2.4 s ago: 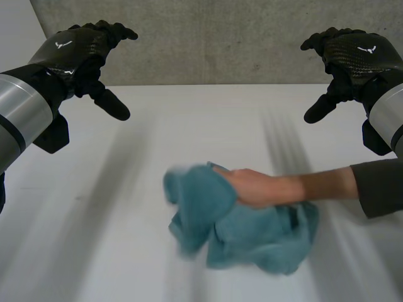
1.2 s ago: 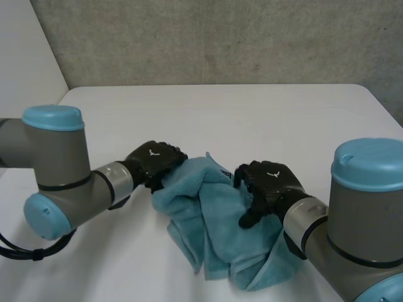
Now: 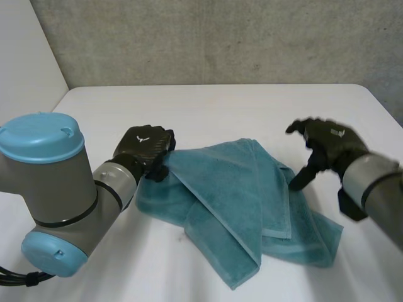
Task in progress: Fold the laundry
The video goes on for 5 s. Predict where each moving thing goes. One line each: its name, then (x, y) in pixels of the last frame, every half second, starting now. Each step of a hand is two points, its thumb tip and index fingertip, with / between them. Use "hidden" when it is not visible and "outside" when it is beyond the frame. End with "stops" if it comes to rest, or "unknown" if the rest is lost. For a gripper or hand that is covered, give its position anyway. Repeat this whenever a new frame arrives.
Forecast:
teal towel: (234, 206) (232, 206) (252, 190) (264, 182) (269, 184) (273, 186) (266, 183) (242, 172) (218, 161) (215, 153) (220, 150)
left robot hand: (161, 177)/(173, 147) (146, 191)/(154, 157) (128, 189)/(137, 141) (160, 203)/(174, 150) (157, 212)/(179, 162) (155, 221)/(183, 174) (148, 219)/(177, 177) (137, 202)/(156, 168) (125, 184)/(136, 160) (117, 184)/(120, 157) (98, 173)/(101, 153)
right robot hand: (292, 187)/(287, 131) (247, 245)/(243, 192) (283, 123)/(278, 98) (322, 101)/(310, 75) (334, 110)/(321, 85) (346, 119)/(332, 95) (347, 133)/(334, 110) (335, 155)/(322, 132) (322, 178)/(311, 155) (333, 176)/(328, 158) (342, 168)/(341, 157)

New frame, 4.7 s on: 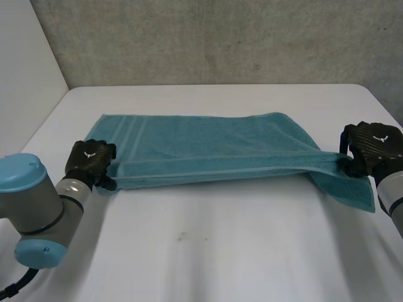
teal towel: (220, 151) (222, 151) (213, 150) (155, 121) (128, 113) (107, 108) (105, 116) (102, 123) (114, 135) (181, 163) (218, 161)
left robot hand: (114, 188)/(114, 158) (89, 163)/(93, 145) (68, 119)/(74, 100) (54, 41)/(60, 22) outside outside outside outside outside outside (110, 135)/(116, 119)
right robot hand: (344, 168)/(343, 155) (349, 165)/(345, 150) (380, 130)/(365, 102) (364, 50)/(354, 33) (299, 95)/(287, 57) (245, 131)/(231, 78) (232, 126)/(219, 88) (219, 121)/(208, 99) (218, 121)/(208, 109) (265, 136)/(254, 122) (299, 145)/(287, 127)

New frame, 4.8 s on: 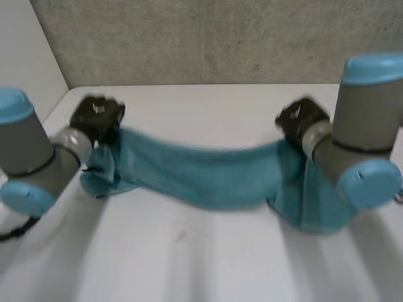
teal towel: (220, 179) (214, 133) (217, 137) (220, 152) (224, 149) (230, 152) (230, 170) (230, 189) (214, 9) (205, 138) (219, 157)
left robot hand: (113, 138)/(120, 123) (104, 130)/(111, 114) (106, 144)/(111, 129) (108, 157)/(112, 142) (110, 164)/(113, 146) (108, 172)/(111, 149) (90, 168)/(96, 147) (72, 165)/(81, 145) outside (76, 129)/(76, 113) (75, 145)/(74, 129)
right robot hand: (293, 145)/(282, 129) (307, 146)/(295, 124) (325, 178)/(320, 145) (335, 202)/(333, 168) (353, 186)/(350, 166) (381, 162)/(376, 150) (388, 167)/(377, 152) (395, 172)/(378, 155) outside (333, 159)/(321, 137) (343, 193)/(338, 168)

